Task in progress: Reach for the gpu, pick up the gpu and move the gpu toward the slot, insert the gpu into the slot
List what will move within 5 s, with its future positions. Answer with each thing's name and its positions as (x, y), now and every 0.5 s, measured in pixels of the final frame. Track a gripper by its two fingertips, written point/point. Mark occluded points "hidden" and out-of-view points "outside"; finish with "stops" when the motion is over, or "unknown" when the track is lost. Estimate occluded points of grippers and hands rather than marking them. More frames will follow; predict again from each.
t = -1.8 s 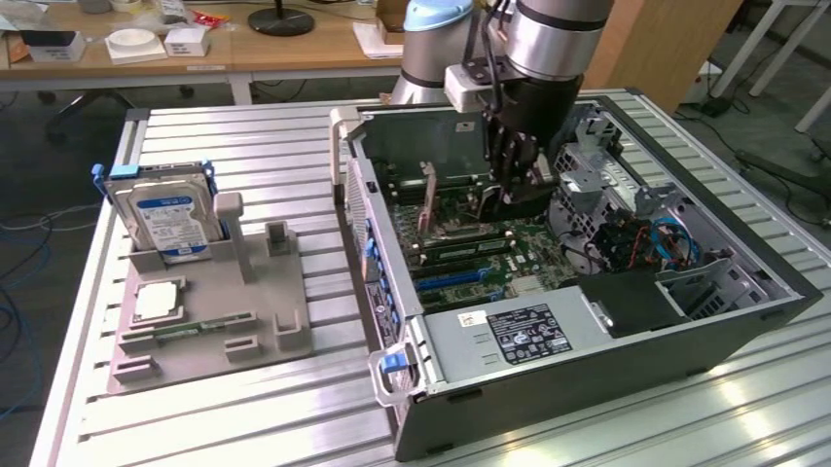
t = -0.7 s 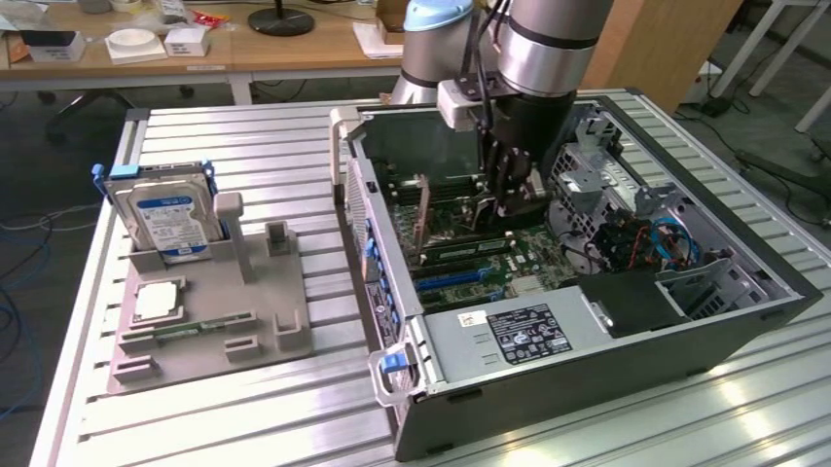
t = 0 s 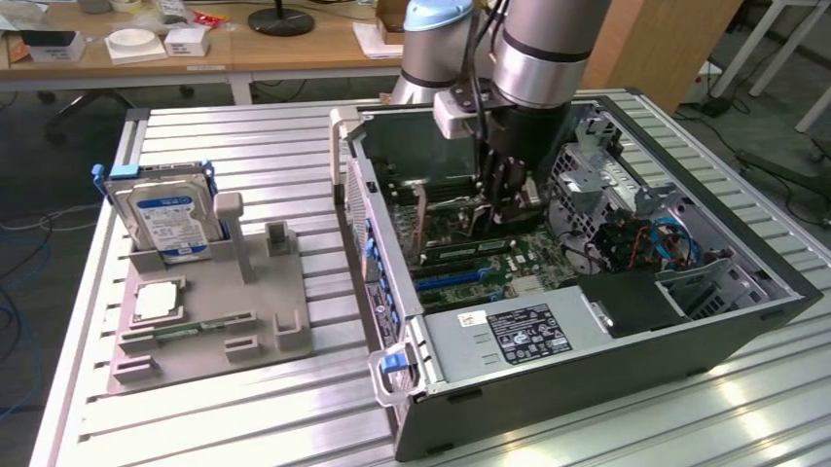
graphics card: (475, 218) (470, 224) (466, 228) (462, 234) (460, 238) (458, 241) (457, 243) (457, 244) (456, 246) stops
gripper: (486, 223)/(491, 233) (478, 227)/(483, 238) (476, 232)/(481, 243) (471, 238)/(476, 248) (470, 243)/(475, 253) (467, 246)/(472, 256) (465, 247)/(470, 258) (466, 249)/(470, 260) (464, 250)/(468, 261) stops

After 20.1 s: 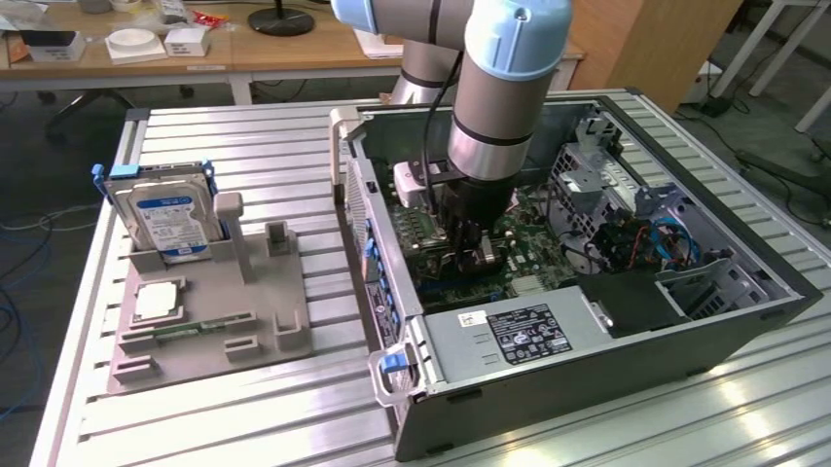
gripper: (452, 267)/(456, 277) (452, 267)/(456, 277) (452, 269)/(456, 279) (451, 269)/(456, 279) (451, 269)/(456, 279) (452, 269)/(456, 279) (451, 268)/(456, 279) (451, 263)/(458, 278) (453, 257)/(459, 272) (455, 251)/(461, 266) (457, 244)/(464, 259)

